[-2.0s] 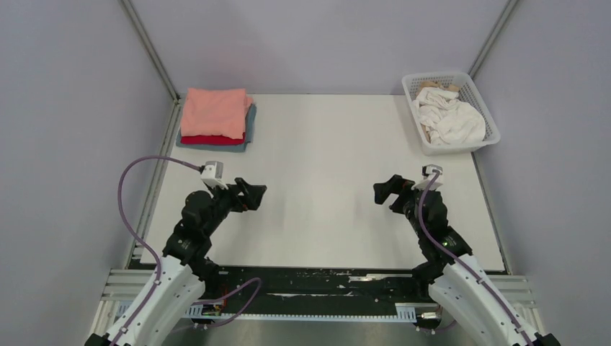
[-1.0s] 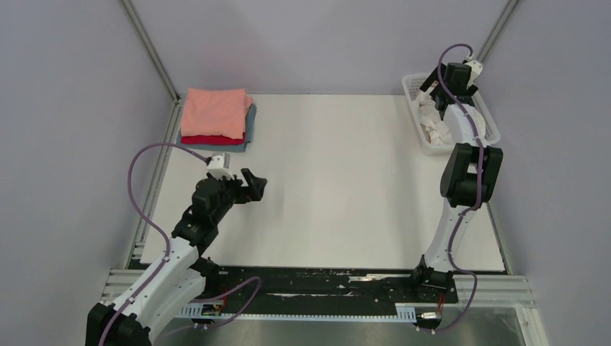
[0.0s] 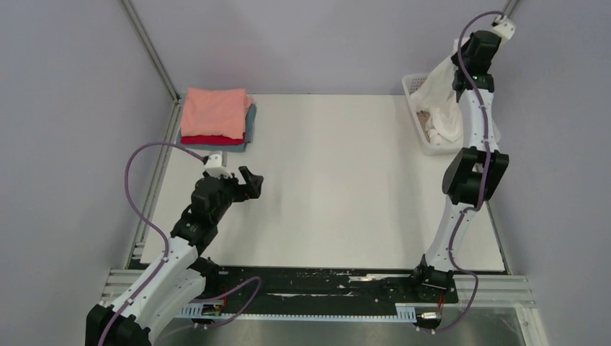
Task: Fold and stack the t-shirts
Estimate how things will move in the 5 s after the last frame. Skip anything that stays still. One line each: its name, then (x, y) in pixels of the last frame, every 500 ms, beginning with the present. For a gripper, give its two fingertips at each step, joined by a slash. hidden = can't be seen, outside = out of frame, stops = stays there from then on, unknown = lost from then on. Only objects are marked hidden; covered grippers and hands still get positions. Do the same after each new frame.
white t-shirt: (453, 105) (400, 98) (317, 112) (307, 169) (328, 189) (332, 191) (332, 191) (332, 191) (332, 191) (322, 181) (312, 171)
robot's left gripper: (238, 178)/(262, 176) (235, 180)/(259, 177) (230, 189)/(252, 183) (223, 196)/(246, 188) (238, 201)/(261, 193) (246, 201)/(269, 195) (263, 194)/(263, 194) (263, 196)/(263, 196) (263, 197)/(263, 197) (270, 192)/(270, 192) (253, 145)/(253, 145)
robot's right gripper: (464, 50)/(467, 52) outside (310, 31)/(312, 30) (332, 105)/(334, 104) (374, 171)/(398, 178) (395, 163)/(422, 176) (389, 173)/(417, 184) (374, 190)/(403, 195) (340, 248)/(363, 240) (350, 234)/(352, 234) (373, 155)/(375, 155)

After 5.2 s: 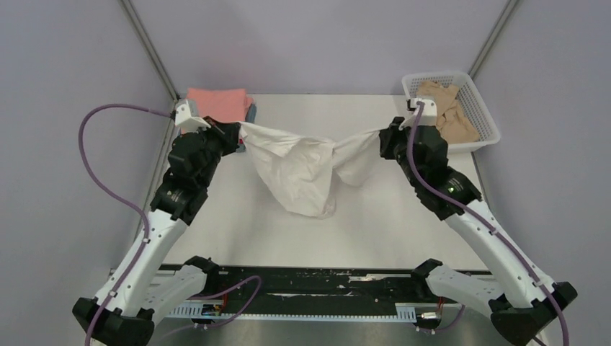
white t-shirt: (307, 166) (307, 162) (307, 164) (304, 161) (297, 162) (296, 185) (305, 187) stops
robot's left gripper: (238, 122)/(238, 122) (172, 119)/(172, 119) (190, 139)/(190, 139) (134, 111)/(134, 111) (76, 95)/(76, 95) (180, 57)/(180, 57) (236, 107)/(261, 101) (298, 181)/(323, 193) (328, 235)/(346, 254) (321, 245)/(339, 260) (317, 242)/(332, 252)
robot's right gripper: (382, 132)/(384, 132) (450, 126)/(451, 127) (436, 153)/(438, 154) (467, 137)/(469, 137) (520, 121)/(522, 121) (428, 124)/(430, 125) (408, 167)/(436, 179) (415, 165)/(440, 183) (408, 167)/(432, 184) stops

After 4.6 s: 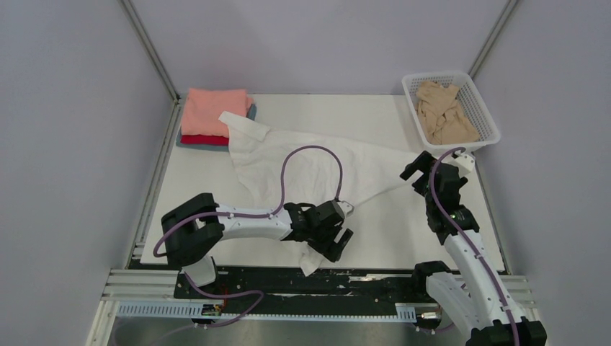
white t-shirt: (309, 185) (305, 185) (301, 185) (298, 185) (298, 185) (298, 185) (296, 182) (294, 159) (292, 145) (303, 173) (330, 198)
robot's left gripper: (319, 244)/(338, 258) (320, 243)/(328, 248) (260, 214)/(260, 214) (241, 199)/(241, 199) (245, 196)/(245, 196) (244, 198)/(244, 198) (238, 199)/(238, 199) (218, 145)/(218, 145) (171, 96)/(171, 96) (166, 89)/(166, 89) (275, 93)/(286, 95)
robot's right gripper: (409, 166)/(434, 183) (410, 166)/(435, 183) (408, 168)/(434, 184) (378, 191)/(404, 202) (374, 235)/(401, 245) (380, 247)/(396, 255) (382, 238)/(384, 239) (387, 141)/(388, 142) (445, 106)/(446, 106) (490, 112)/(492, 111) (414, 119)/(417, 120)

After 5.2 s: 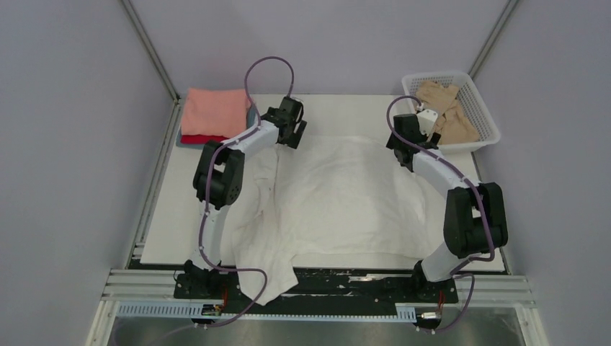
robot's left gripper: (269, 132)/(291, 141) (267, 128)/(293, 131) (279, 171)/(301, 172) (259, 175)/(282, 171) (231, 166)/(254, 158) (267, 132)/(285, 122) (290, 131)/(305, 118) (289, 130)/(304, 117) (284, 96)/(298, 82) (285, 101)/(307, 94) (260, 174)/(285, 170)
robot's right gripper: (400, 142)/(424, 153) (372, 147)/(398, 156) (365, 184)/(388, 194) (381, 179)/(403, 194) (389, 182)/(411, 198) (378, 174)/(400, 186) (371, 183)/(392, 194) (370, 183)/(391, 194) (370, 182)/(391, 193) (377, 172)/(400, 182) (379, 169)/(404, 179)

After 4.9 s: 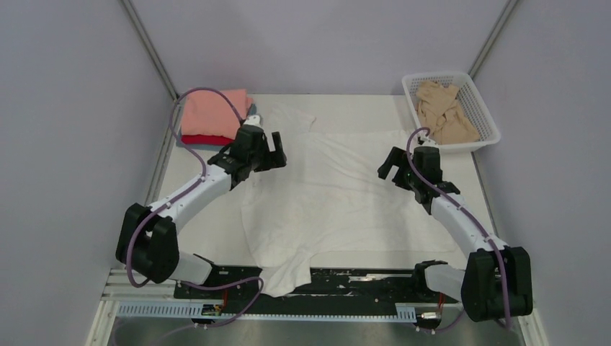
white t-shirt: (330, 195) (330, 195) (330, 185) (328, 175) stops
robot's left gripper: (261, 162)/(286, 157) (263, 183)/(287, 178) (262, 160)/(284, 153) (261, 153)/(284, 148) (275, 210)/(301, 215) (257, 260)/(276, 263) (263, 259)/(271, 260) (270, 257)/(270, 257) (269, 255)/(269, 255) (265, 258)/(265, 258) (264, 267)/(264, 267)
robot's right gripper: (380, 169)/(404, 179) (373, 177)/(398, 185) (372, 159)/(396, 168) (379, 149)/(405, 159) (396, 166)/(421, 180) (395, 167)/(420, 182) (395, 168)/(420, 183) (413, 189)/(435, 209) (409, 213)/(425, 236) (415, 221)/(417, 225) (414, 223)/(415, 223)

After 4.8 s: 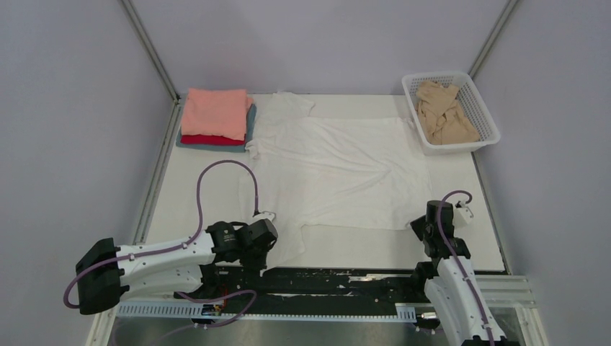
white t-shirt: (328, 174) (330, 172) (330, 166) (330, 156) (330, 154) (330, 153) (330, 153) (329, 170) (327, 195) (325, 205) (323, 208)
robot's left gripper: (264, 265)/(264, 265) (273, 249)/(273, 249) (272, 187)/(272, 187) (262, 157)/(262, 157) (266, 144)/(266, 144) (256, 136)/(280, 134) (271, 165)/(292, 161) (269, 188)/(290, 183) (265, 227)/(288, 219) (260, 236)/(283, 226) (254, 236)/(278, 227)
robot's right gripper: (416, 222)/(417, 223) (413, 219)/(414, 220) (412, 193)/(413, 194) (411, 173)/(412, 173) (414, 169)/(415, 170) (406, 158)/(424, 171) (374, 168)/(396, 180) (376, 186)/(399, 199) (381, 210)/(403, 226) (382, 220)/(402, 240) (386, 219)/(406, 240)

